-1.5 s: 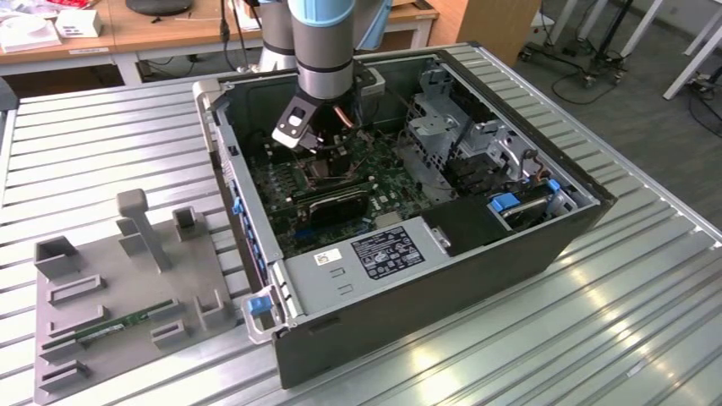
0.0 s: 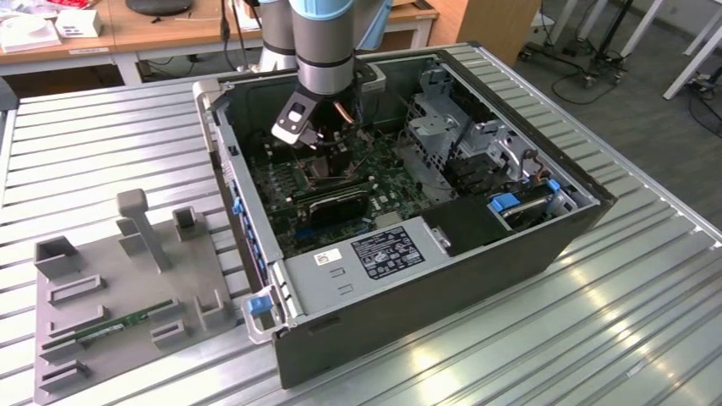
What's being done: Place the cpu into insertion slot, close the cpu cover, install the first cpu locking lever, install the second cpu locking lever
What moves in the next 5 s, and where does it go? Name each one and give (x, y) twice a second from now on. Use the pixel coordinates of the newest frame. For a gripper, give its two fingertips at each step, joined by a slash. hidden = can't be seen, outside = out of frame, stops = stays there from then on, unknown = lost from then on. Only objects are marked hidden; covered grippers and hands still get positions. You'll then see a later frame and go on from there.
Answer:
gripper: (336, 181)/(325, 161) (336, 178)/(325, 158) (336, 175)/(325, 155) (336, 173)/(325, 153) (336, 173)/(325, 153) (335, 172)/(326, 155) (333, 169)/(328, 159) (331, 165)/(331, 164) stops

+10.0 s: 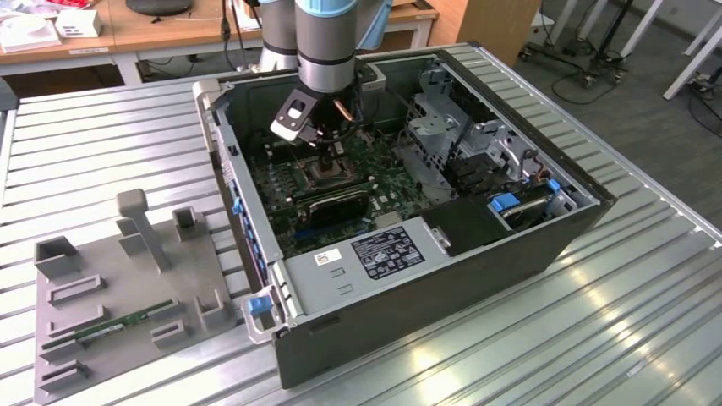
gripper: (327, 172)/(327, 172) (327, 172)/(327, 171) (327, 169)/(327, 169) (327, 165)/(327, 165) (327, 161)/(327, 160) (328, 156)/(327, 155) (328, 151)/(328, 150) stops

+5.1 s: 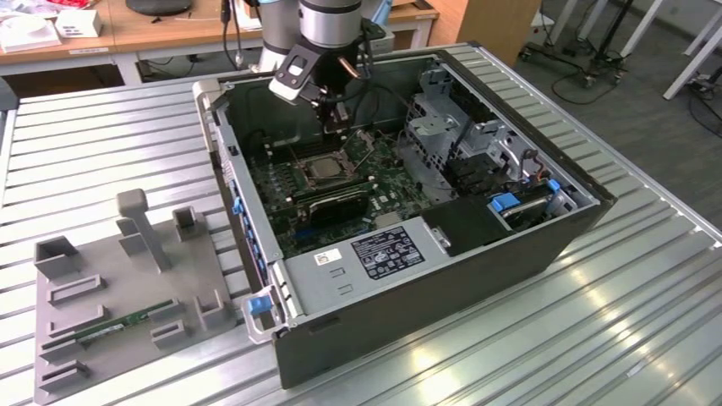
gripper: (329, 146)/(329, 145) (329, 143)/(329, 143) (329, 141)/(329, 141) (329, 141)/(329, 141) (330, 141)/(330, 141) (334, 140)/(334, 140) (338, 139)/(338, 139) (340, 139)/(340, 138) (340, 138)/(340, 138) (344, 138)/(343, 137) (348, 137)/(347, 136)

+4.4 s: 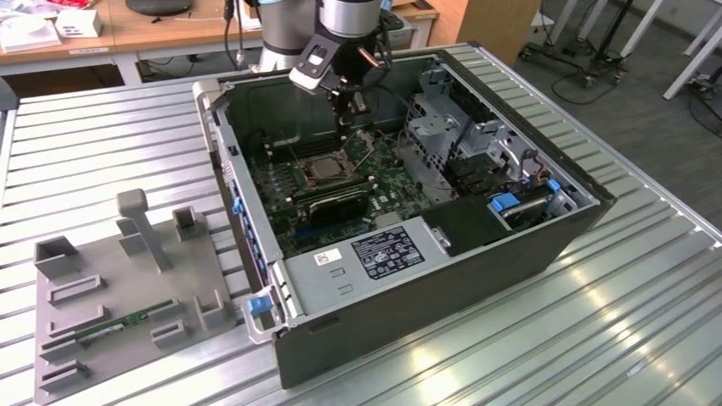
gripper: (343, 138)/(343, 138) (347, 137)/(347, 137) (351, 136)/(351, 135) (355, 135)/(355, 134) (360, 133)/(360, 133) (364, 132)/(364, 132) (369, 131)/(369, 131) (373, 130)/(373, 130) stops

